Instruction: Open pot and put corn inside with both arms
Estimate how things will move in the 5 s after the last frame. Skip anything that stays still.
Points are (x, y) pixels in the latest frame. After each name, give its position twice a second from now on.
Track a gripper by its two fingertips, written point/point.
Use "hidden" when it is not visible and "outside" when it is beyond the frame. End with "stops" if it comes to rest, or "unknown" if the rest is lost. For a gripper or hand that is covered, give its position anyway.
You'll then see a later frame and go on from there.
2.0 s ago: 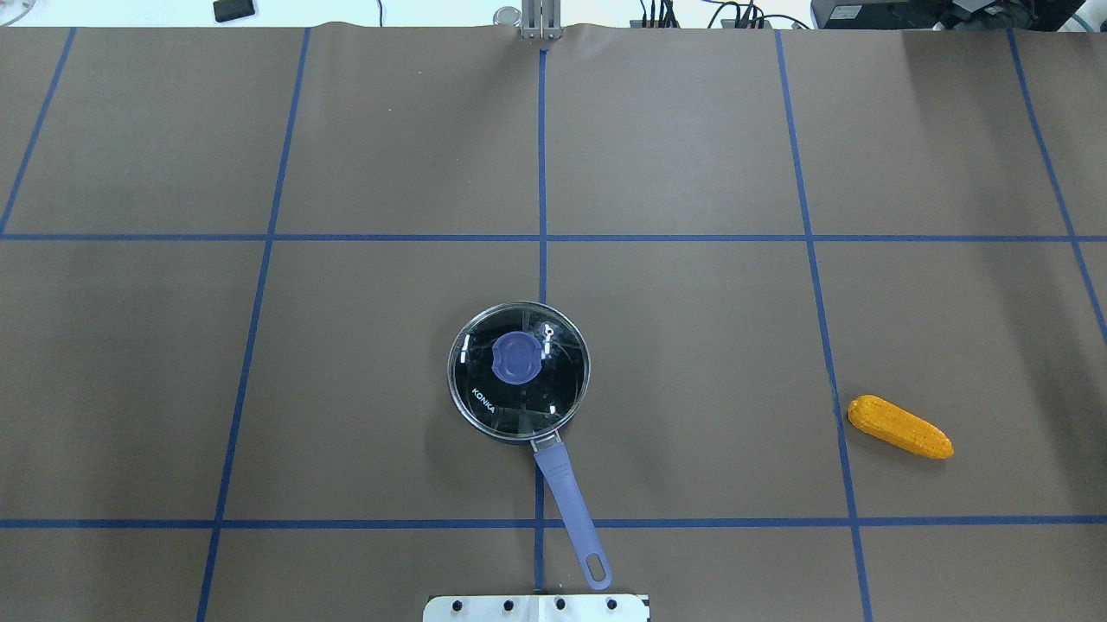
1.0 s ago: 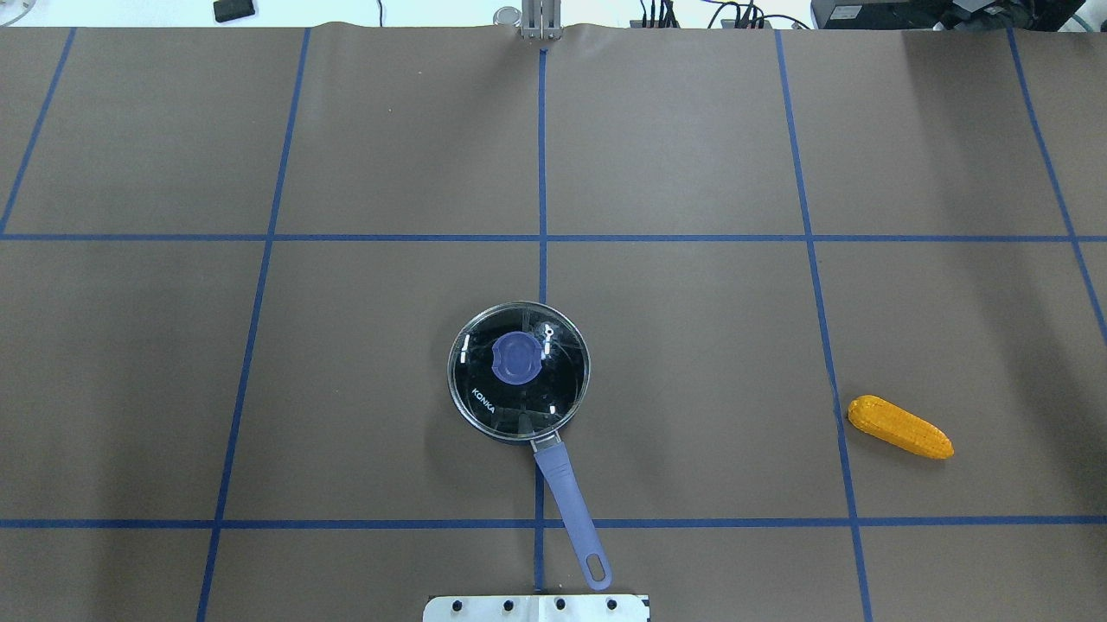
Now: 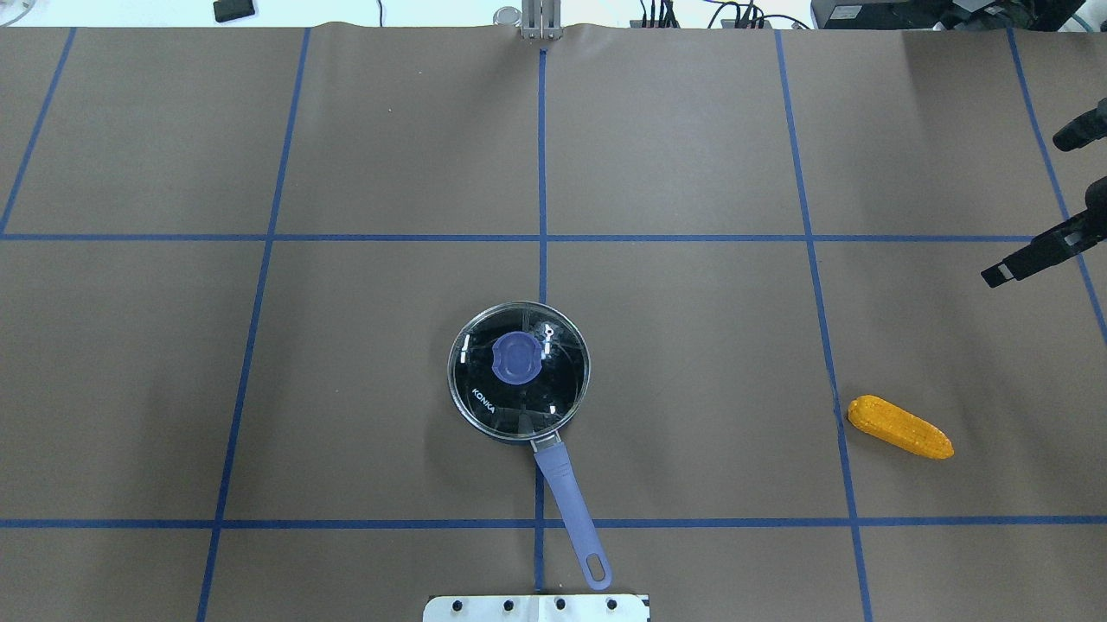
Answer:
yellow corn cob: (899, 427) (899, 427) (899, 427) (899, 427) (899, 427) (899, 427) (899, 427) (897, 426) (884, 419) (872, 401) (869, 386)
robot's left gripper: outside (16, 230)/(81, 233) (126, 249)/(201, 248) (249, 280)/(327, 276) (343, 315)/(421, 307) (395, 322)/(473, 312) (423, 317)/(500, 307) (431, 315)/(508, 305) (446, 322)/(524, 312) (470, 342)/(545, 335) (478, 358)/(551, 353)
robot's right gripper: (987, 280)/(1029, 256) (932, 328)/(969, 291) (890, 379)/(922, 333) (878, 408)/(907, 359) (880, 421)/(909, 372) (875, 432)/(903, 382) (875, 438)/(899, 395) (878, 431)/(890, 409) (866, 427)/(878, 405) (847, 399)/(860, 378) (847, 389)/(861, 369)

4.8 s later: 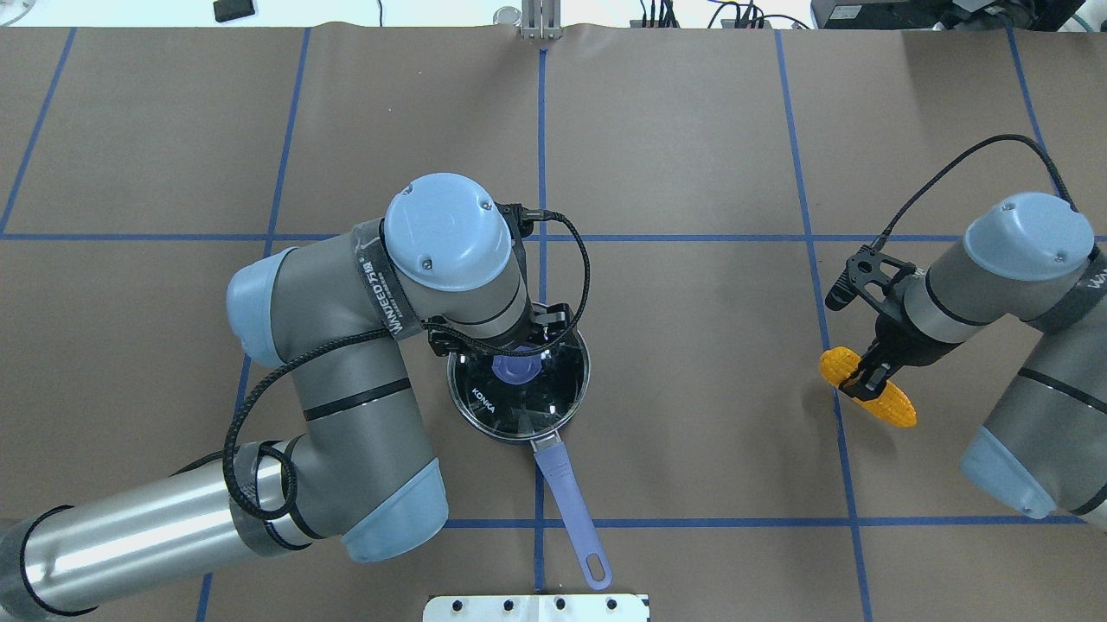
glass lid with blue knob: (519, 370) (519, 370) (520, 370) (507, 362) (435, 348) (358, 335) (256, 325) (220, 329) (184, 332) (152, 335) (137, 336)
yellow corn cob: (868, 387) (869, 385) (870, 384) (855, 377) (794, 346) (727, 322) (638, 326) (593, 342) (549, 359) (517, 372) (531, 374)
robot's left gripper: (477, 352)/(549, 346) (483, 370)/(553, 366) (497, 374)/(545, 373) (492, 363)/(540, 363) (423, 353)/(472, 357) (330, 333)/(377, 342) (222, 322)/(264, 335) (152, 325)/(191, 340) (128, 331)/(164, 346) (118, 331)/(154, 347) (102, 334)/(138, 350)
robot's right gripper: (846, 391)/(860, 370) (848, 388)/(862, 367) (848, 387)/(861, 367) (842, 384)/(856, 363) (783, 344)/(799, 324) (708, 317)/(729, 301) (609, 317)/(636, 304) (519, 322)/(548, 310) (492, 333)/(521, 321) (487, 361)/(514, 348) (469, 358)/(520, 335)

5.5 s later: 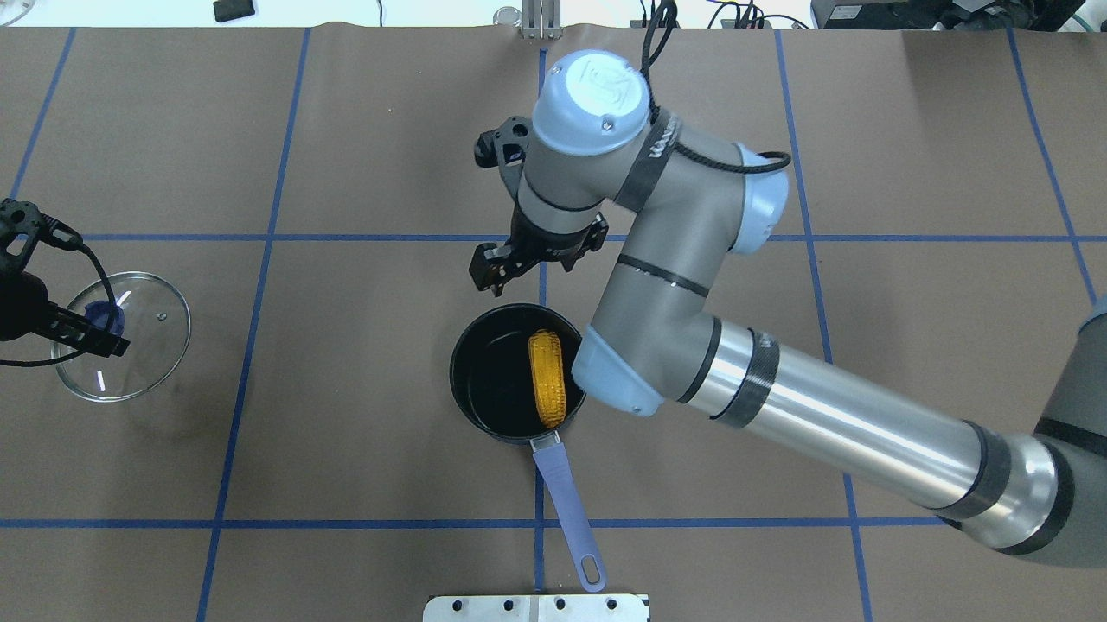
robot's left gripper: (88, 331)/(123, 348) (79, 334)/(111, 350) (75, 338)/(106, 353) (73, 340)/(104, 356) (76, 338)/(107, 354) (72, 335)/(110, 354) (28, 297)/(77, 319) outside outside outside outside
robot's right gripper: (498, 291)/(562, 268) (639, 203)/(700, 188) (725, 186)/(784, 173) (741, 182)/(799, 171) (740, 182)/(799, 171) (741, 180)/(800, 169) (786, 162)/(844, 154) (915, 146)/(969, 136) (1057, 174)/outside outside outside

